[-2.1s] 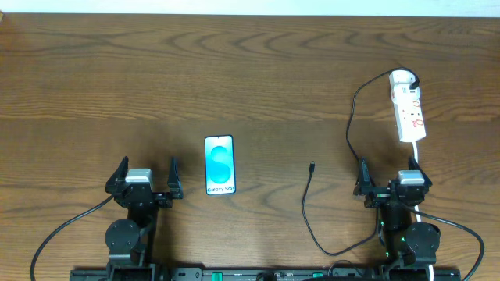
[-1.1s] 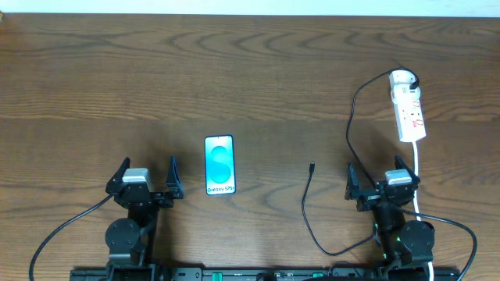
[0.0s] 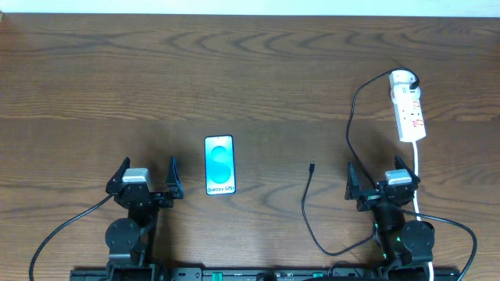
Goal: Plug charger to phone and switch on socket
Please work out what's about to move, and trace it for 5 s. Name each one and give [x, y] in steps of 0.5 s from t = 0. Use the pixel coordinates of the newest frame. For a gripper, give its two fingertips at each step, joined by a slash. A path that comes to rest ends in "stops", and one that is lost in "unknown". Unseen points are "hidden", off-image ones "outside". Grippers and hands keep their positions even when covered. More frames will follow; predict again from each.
robot's left gripper: [132, 160]/[173, 159] [133, 160]/[174, 159] [143, 153]/[183, 156] [162, 127]/[202, 131] [176, 137]/[215, 139] [188, 148]/[226, 147] [193, 161]/[228, 162] [201, 165]/[236, 168] [202, 166]/[236, 170] [203, 167]/[238, 171] [207, 167]/[235, 169]

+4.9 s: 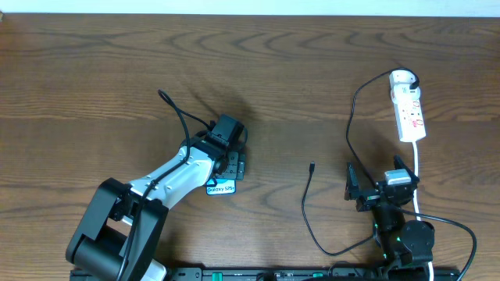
blue-screen smartphone: [220, 165] [219, 165] [223, 158] [234, 137] [241, 128] stops
robot's left gripper: [206, 166]/[236, 169] [208, 167]/[233, 169] [211, 160]/[236, 162] [222, 136]/[248, 137] [230, 130]/[255, 128] [230, 129]/[256, 126] [231, 131]/[256, 125] [232, 132]/[256, 125] [232, 133]/[256, 123] [234, 133]/[256, 120] [237, 134]/[258, 119]
robot's right gripper: [349, 163]/[392, 156] [349, 163]/[392, 156] [349, 163]/[392, 156] [349, 163]/[392, 156] [349, 163]/[392, 156] [353, 158]/[373, 163] [326, 163]/[343, 165] [284, 143]/[304, 146] [262, 137]/[280, 139] [252, 139]/[266, 141] [251, 137]/[261, 139]

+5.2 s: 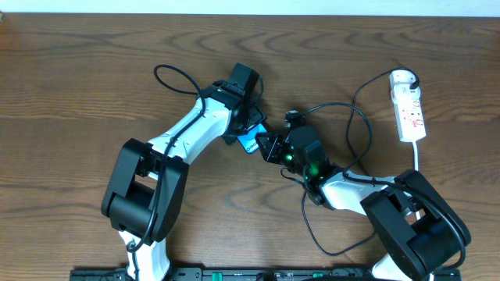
blue-screen smartphone: [240, 126] [247, 120] [260, 104] [262, 96] [261, 95] [257, 97] [249, 95] [240, 94] [236, 94] [235, 93] [232, 94]
robot's left gripper: [238, 134]/[258, 119] [234, 129]/[257, 110] [179, 113]/[199, 91] [213, 108]/[226, 91] [239, 106]/[248, 90] [243, 96]/[250, 80] [243, 92]/[249, 77] [245, 92]/[249, 77] [246, 89]/[248, 83] [247, 88]/[247, 87] [236, 88]/[236, 87]
robot's right gripper: [256, 136]/[261, 137] [258, 135]/[258, 135] [279, 110]/[279, 110] [275, 109]/[275, 109] [276, 110]/[276, 110] [273, 109]/[273, 109] [260, 109]/[260, 109] [251, 111]/[251, 111] [252, 109]/[252, 109] [252, 105]/[254, 113] [262, 105]/[270, 112]

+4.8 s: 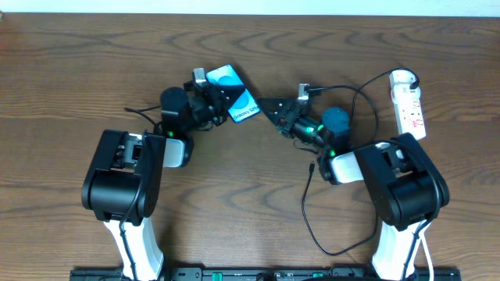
robot's left gripper: [242, 87]/[242, 87] [241, 91]/[241, 90] [244, 86]/[244, 85] [246, 97]/[246, 95] stops
robot's right gripper: [259, 102]/[266, 111] [262, 122]/[277, 131] [280, 130]/[307, 131] [291, 141]/[322, 144] [292, 141]/[323, 144] [293, 143]/[324, 146] [293, 143]/[324, 146] [293, 143]/[324, 146] [289, 146]/[319, 148] [294, 156]/[324, 158] [299, 174]/[320, 175]

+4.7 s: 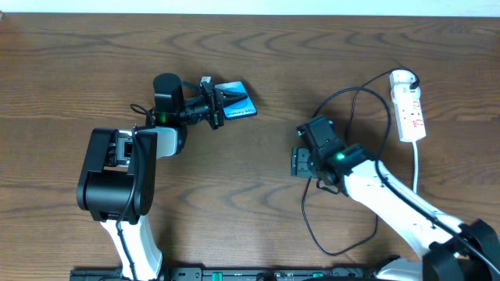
black charging cable: [355, 162] [355, 162] [355, 162] [355, 162] [353, 162] [343, 158] [337, 156] [332, 152] [328, 148] stops
robot's right gripper: [295, 161]/[320, 163] [304, 176]/[318, 177] [311, 176]/[318, 177] [311, 175]/[311, 175] [302, 169]/[302, 169] [275, 155]/[275, 155] [258, 157]/[258, 157] [248, 150]/[248, 150] [249, 138]/[249, 138] stops

